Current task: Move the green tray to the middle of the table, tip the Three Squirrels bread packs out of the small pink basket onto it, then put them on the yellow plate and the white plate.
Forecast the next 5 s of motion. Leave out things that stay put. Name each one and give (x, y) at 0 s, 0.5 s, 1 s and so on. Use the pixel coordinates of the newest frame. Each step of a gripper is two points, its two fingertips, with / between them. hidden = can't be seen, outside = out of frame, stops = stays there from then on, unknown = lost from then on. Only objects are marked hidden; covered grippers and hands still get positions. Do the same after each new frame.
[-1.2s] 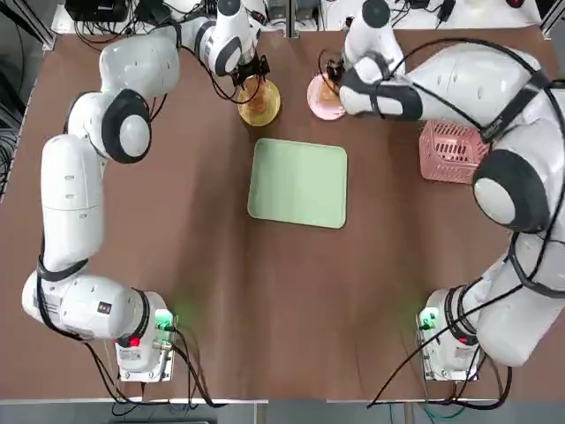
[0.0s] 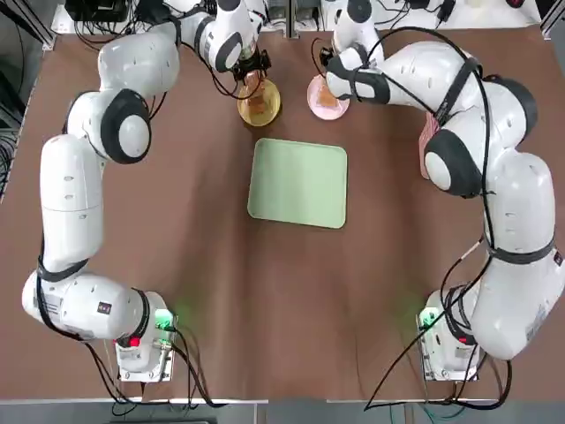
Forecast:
left gripper: (243, 84)/(264, 77) (241, 81)/(263, 74) (232, 65)/(257, 57) outside outside outside outside outside outside outside outside

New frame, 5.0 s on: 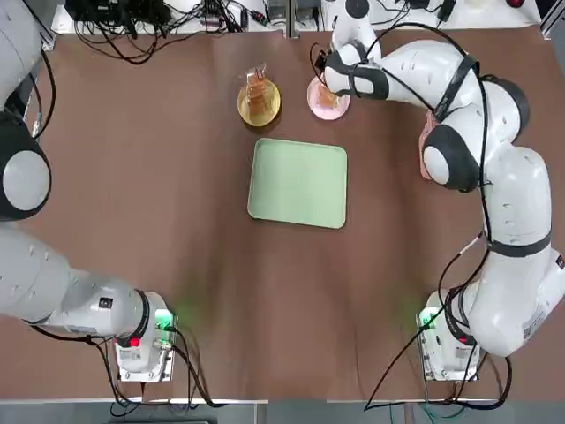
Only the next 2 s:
right gripper: (322, 72)/(342, 79) (344, 46)/(363, 53) (357, 31)/(375, 37) outside outside

